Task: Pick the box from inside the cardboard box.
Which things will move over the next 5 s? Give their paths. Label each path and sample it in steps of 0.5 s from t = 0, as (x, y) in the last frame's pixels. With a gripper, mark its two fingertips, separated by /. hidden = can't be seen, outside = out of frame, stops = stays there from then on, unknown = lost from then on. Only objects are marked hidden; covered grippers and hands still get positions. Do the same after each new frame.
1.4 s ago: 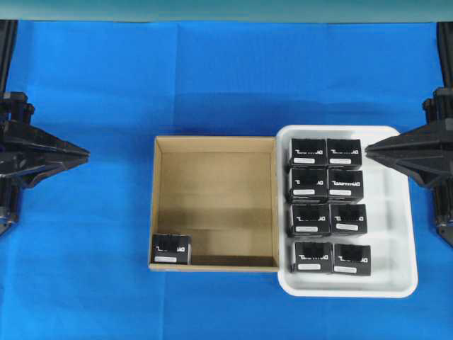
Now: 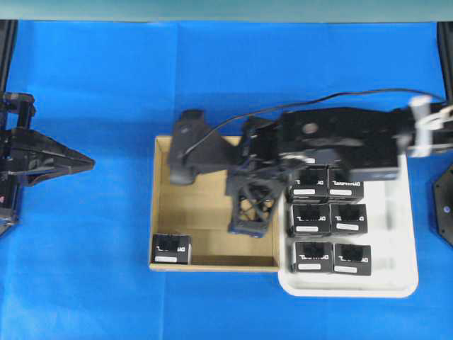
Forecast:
small black box with white label: (171, 249) (171, 249) (171, 249) (171, 249) (171, 249) (171, 249) (172, 248) (172, 244) (173, 234) (173, 227) (175, 224)
robot's right gripper: (235, 194)/(235, 194) (212, 201)/(212, 199) (199, 241)/(196, 194) (177, 249)/(176, 200) (164, 260)/(164, 211) (163, 270)/(163, 222) (164, 266)/(164, 218) (168, 256)/(169, 210) (172, 245)/(175, 199) (173, 233)/(177, 188) (171, 234)/(175, 188)

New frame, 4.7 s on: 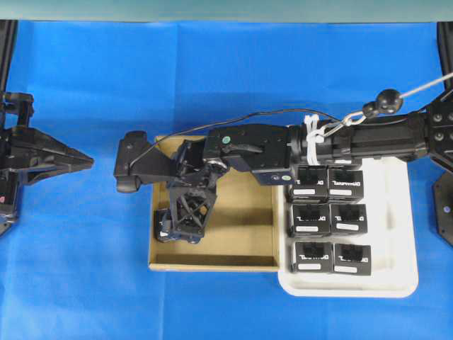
small black box with white label: (173, 225) (176, 223) (175, 224) (179, 217) (183, 210) (187, 203) (259, 186) (334, 181) (385, 180) (397, 180) (391, 180)
robot's right gripper: (172, 232)/(177, 187) (174, 237)/(177, 191) (176, 246)/(170, 199) (182, 254)/(172, 209) (176, 251)/(170, 216) (181, 223)/(178, 193) (258, 199)/(255, 165) (326, 206)/(324, 174) (382, 187)/(382, 156) (398, 200)/(397, 170) (381, 199)/(380, 171)

